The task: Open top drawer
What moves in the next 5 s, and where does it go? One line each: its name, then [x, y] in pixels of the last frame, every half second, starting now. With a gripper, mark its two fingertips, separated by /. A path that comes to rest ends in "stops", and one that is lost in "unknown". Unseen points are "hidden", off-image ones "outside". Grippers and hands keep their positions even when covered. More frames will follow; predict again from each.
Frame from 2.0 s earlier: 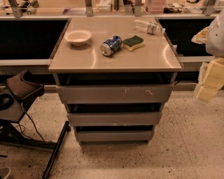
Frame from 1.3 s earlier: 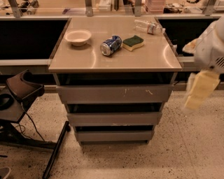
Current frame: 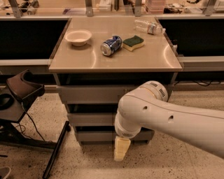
robot gripper with yellow fingers: [120, 111]/[118, 160] [125, 104]/[123, 152] [133, 94]/[128, 140] [141, 82]/[133, 127] [141, 80]/[133, 123] [137, 83]/[129, 119] [139, 81]/[131, 112] [138, 83]/[132, 109] [138, 87]/[134, 101] [138, 88]/[135, 100] [139, 89]/[135, 100]

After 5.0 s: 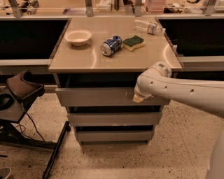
grey top drawer: [114, 71] [114, 72] [114, 72] [114, 73] [114, 74] [114, 75] [114, 76] [115, 77] [115, 79] [115, 80] [115, 82]
robot gripper with yellow fingers: [139, 89]/[135, 100] [139, 89]/[135, 100] [139, 90]/[135, 101] [139, 90]/[135, 101] [139, 92]/[136, 103] [140, 93]/[136, 104] [140, 95]/[136, 106] [141, 96]/[137, 107] [141, 98]/[137, 109] [141, 100]/[137, 112] [142, 102]/[138, 114]

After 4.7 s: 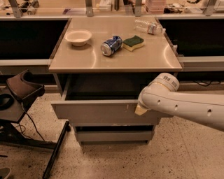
grey top drawer: [115, 81] [115, 83] [115, 84] [115, 85] [115, 87] [115, 91] [115, 95] [115, 96] [115, 99] [115, 100] [115, 100]
robot gripper with yellow fingers: [142, 101]/[138, 113] [142, 103]/[138, 115] [143, 105]/[138, 117] [144, 107]/[139, 119] [144, 109]/[139, 121] [146, 114]/[140, 127] [147, 120]/[140, 133] [147, 121]/[141, 135] [148, 123]/[141, 138] [149, 124]/[142, 139] [149, 124]/[142, 141]

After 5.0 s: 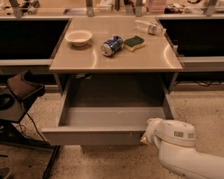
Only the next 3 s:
robot gripper with yellow fingers: [149, 124]/[142, 141] [149, 125]/[142, 142] [149, 126]/[142, 143] [150, 127]/[143, 144] [150, 127]/[143, 145] [152, 123]/[142, 145] [159, 112]/[141, 146]

